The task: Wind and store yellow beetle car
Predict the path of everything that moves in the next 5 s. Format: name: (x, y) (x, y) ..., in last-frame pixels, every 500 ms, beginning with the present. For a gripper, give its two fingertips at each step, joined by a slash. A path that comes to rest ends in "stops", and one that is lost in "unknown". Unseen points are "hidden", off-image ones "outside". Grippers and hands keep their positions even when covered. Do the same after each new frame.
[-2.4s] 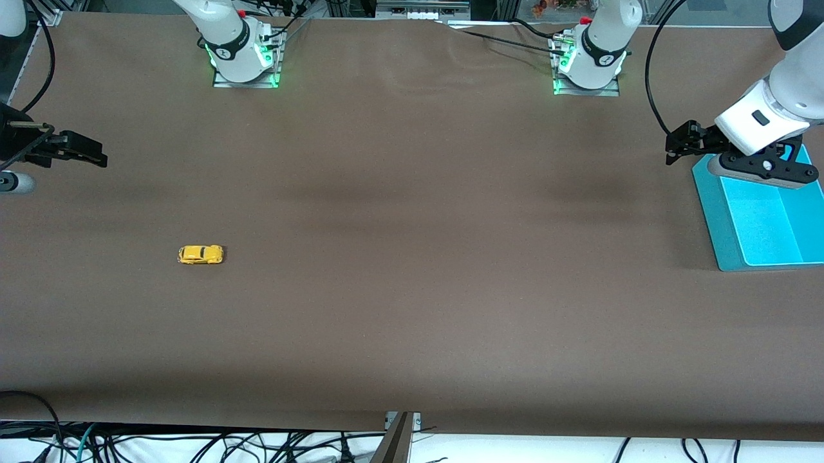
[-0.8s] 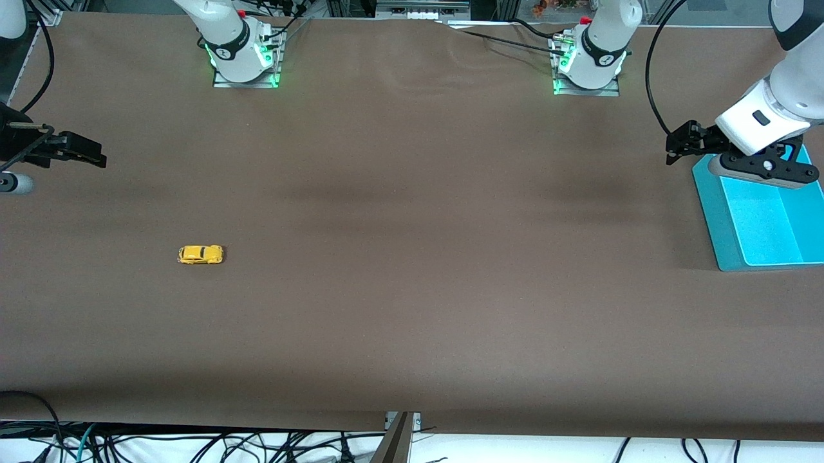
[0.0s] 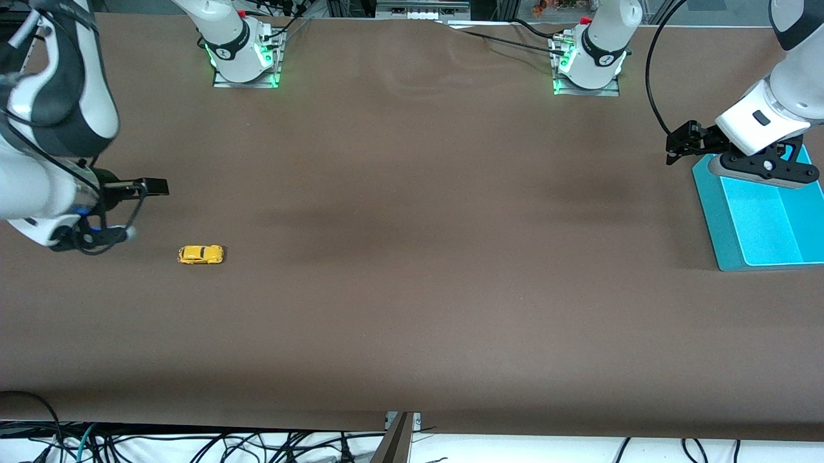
yellow toy beetle car: (201, 255) (201, 255) (201, 255) (201, 255) (201, 255) (195, 255) (183, 255) (147, 255) (142, 255) (171, 255) (271, 256)
robot's right gripper: (122, 195)/(165, 189) (153, 243)/(180, 215) (181, 269)/(192, 234) (182, 270)/(189, 236) (186, 268)/(191, 236) (192, 260)/(194, 245) (186, 259)/(189, 246) (135, 259)/(138, 246) (127, 259)/(131, 246) (133, 266)/(140, 236) (133, 269)/(140, 238)

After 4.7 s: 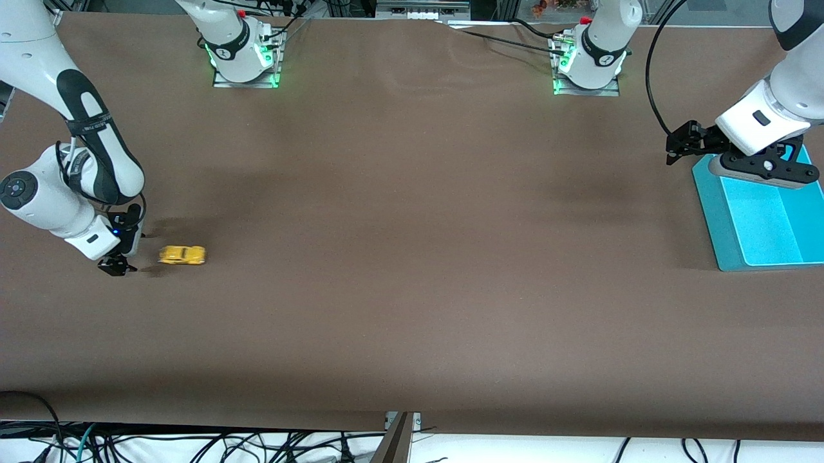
yellow toy beetle car: (183, 255) (332, 257) (502, 257) (620, 257) (681, 256) (694, 256) stops
robot's left gripper: (671, 160)/(721, 169) (671, 160)/(721, 169) (674, 162)/(723, 170) (676, 165)/(723, 172) (691, 165)/(741, 171) (689, 182)/(733, 199) (695, 204)/(726, 233) (693, 218)/(710, 252) (696, 233)/(708, 266) (690, 235)/(701, 267) (688, 246)/(695, 264)
robot's right gripper: (134, 268)/(141, 237) (132, 270)/(139, 239) (122, 278)/(132, 244) (102, 275)/(125, 241) (97, 247)/(133, 221) (92, 214)/(136, 200) (95, 182)/(145, 174) (76, 174)/(129, 168) (45, 164)/(100, 163) stops

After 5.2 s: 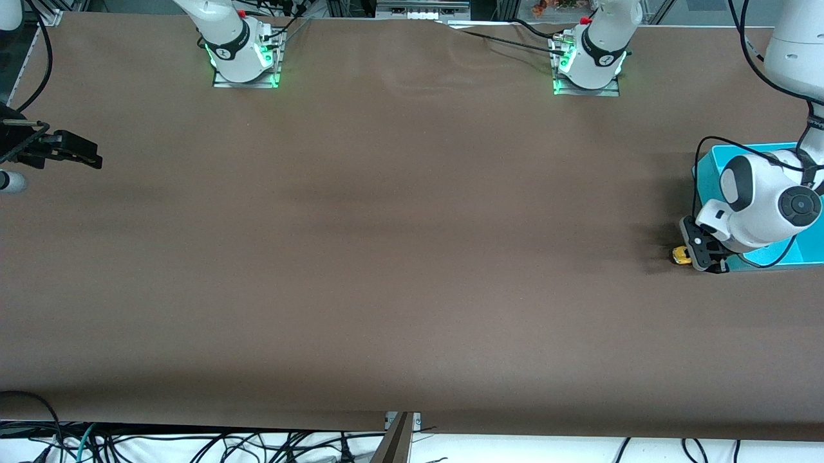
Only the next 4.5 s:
yellow toy beetle car: (694, 256) (698, 232) (749, 205) (761, 200) (745, 208) stops
robot's left gripper: (690, 247)/(696, 262) (696, 224)/(700, 241) (754, 190)/(756, 208) (769, 193)/(772, 209) (741, 200)/(744, 218) (771, 185)/(778, 219) (787, 172)/(809, 208) (725, 181)/(764, 210) (687, 181)/(734, 189) (652, 162)/(700, 161)

